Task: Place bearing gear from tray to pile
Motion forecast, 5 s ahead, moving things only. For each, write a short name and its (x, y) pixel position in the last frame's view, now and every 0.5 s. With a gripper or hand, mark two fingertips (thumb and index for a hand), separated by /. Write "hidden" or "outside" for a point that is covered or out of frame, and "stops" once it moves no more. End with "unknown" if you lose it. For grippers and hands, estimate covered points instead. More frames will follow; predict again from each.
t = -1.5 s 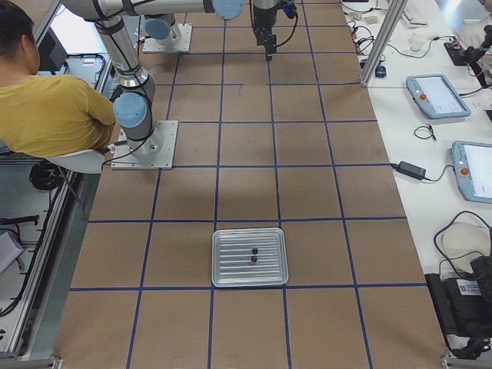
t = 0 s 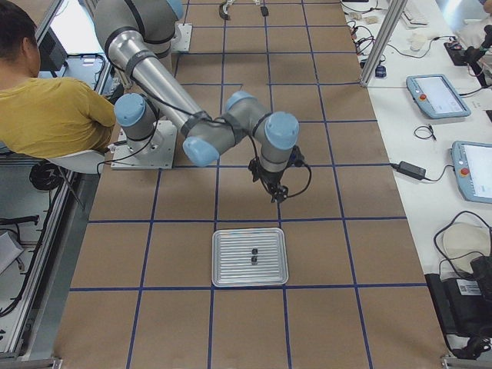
small black bearing gear: (254, 251) (254, 251) (254, 251) (254, 251) (254, 251) (259, 244) (271, 226) (276, 192) (271, 137) (266, 81) (260, 78)
robot's right gripper: (256, 193)/(273, 212) (251, 230)/(273, 241) (246, 239)/(270, 246) (243, 246)/(266, 252) (244, 249)/(266, 253) (248, 251)/(262, 254) (257, 246)/(263, 248) (277, 182)/(282, 185) (278, 114)/(281, 118) (265, 76)/(266, 80) (254, 73)/(254, 77)

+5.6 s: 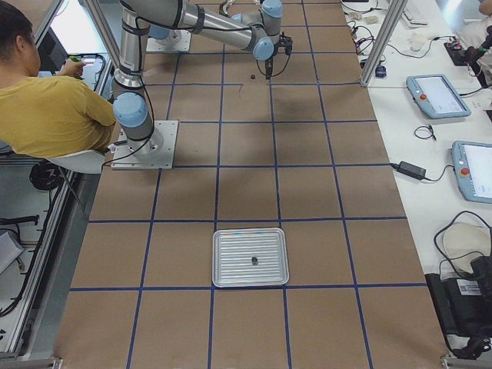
small black bearing gear: (254, 260) (254, 260) (254, 260) (254, 260) (254, 260) (254, 260) (254, 260) (254, 260) (259, 226) (265, 172) (269, 121)
robot's left gripper: outside/(262, 6) (263, 20)/(263, 31) (262, 45)/(262, 56) (258, 59)/(258, 71) (257, 66)/(256, 78) (256, 69)/(255, 78) (253, 73)/(253, 77) (252, 71)/(252, 74) (261, 58)/(261, 61) (271, 26)/(271, 29) (259, 5)/(259, 7)
robot's right gripper: (272, 72)/(272, 83) (279, 118)/(278, 134) (264, 187)/(264, 209) (263, 231)/(265, 255) (257, 244)/(260, 268) (254, 248)/(257, 268) (254, 253)/(256, 265) (255, 255)/(255, 261) (266, 229)/(266, 235) (276, 167)/(276, 172) (268, 110)/(268, 114)

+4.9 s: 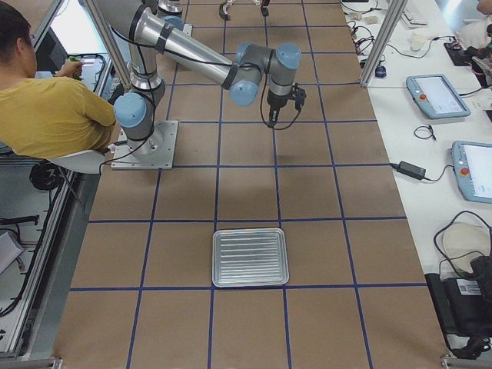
small black bearing gear: (271, 125) (257, 96) (245, 71) (249, 73) stops
robot's left gripper: (261, 7)/(262, 9) outside/(249, 1) (246, 5)/(247, 6) (247, 7)/(248, 9) (248, 2)/(250, 8) outside/(268, 7) (276, 15)/(278, 24) (270, 37)/(271, 48) (258, 56)/(259, 67) (252, 65)/(253, 77) (251, 69)/(252, 78)
robot's right gripper: (270, 118)/(270, 122) (254, 80)/(253, 83) (245, 70)/(244, 72) (247, 73)/(246, 76) (264, 72)/(261, 81) (275, 73)/(274, 87) (278, 50)/(278, 64) (275, 53)/(275, 67) (267, 50)/(269, 65) (255, 53)/(257, 68) (256, 51)/(259, 66)

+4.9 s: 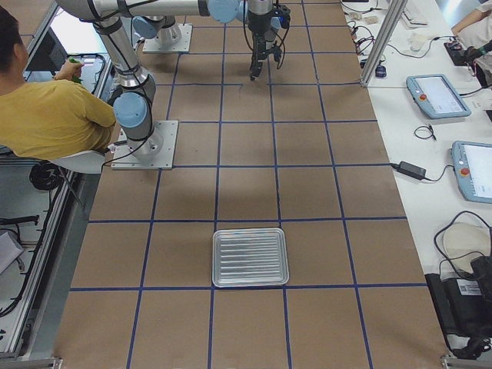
hand (person in yellow shirt) on the left: (75, 63)/(82, 65) (75, 63)/(81, 64) (74, 62)/(81, 63) (73, 62)/(80, 62) (73, 62)/(79, 62) (72, 62)/(79, 62) (72, 62)/(79, 62) (71, 62)/(78, 61) (68, 62)/(74, 61) (70, 64)/(75, 62) (91, 68)/(95, 68)
robot's left gripper: (251, 68)/(252, 79) (252, 72)/(252, 76) (258, 66)/(259, 69) (272, 32)/(273, 35) (266, 4)/(267, 6) (252, 0)/(252, 2) (249, 6)/(250, 8) (248, 8)/(249, 10) (248, 8)/(248, 10) (249, 7)/(249, 11) (254, 1)/(255, 9)

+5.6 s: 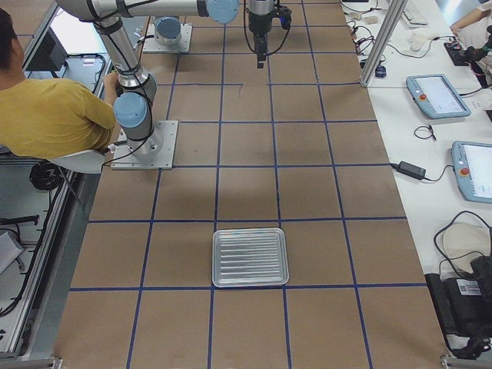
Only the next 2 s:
hand (person in yellow shirt) on the left: (116, 74)/(120, 76) outside outside outside (16, 33)/(12, 35)
robot's left gripper: outside/(273, 2) outside outside outside outside

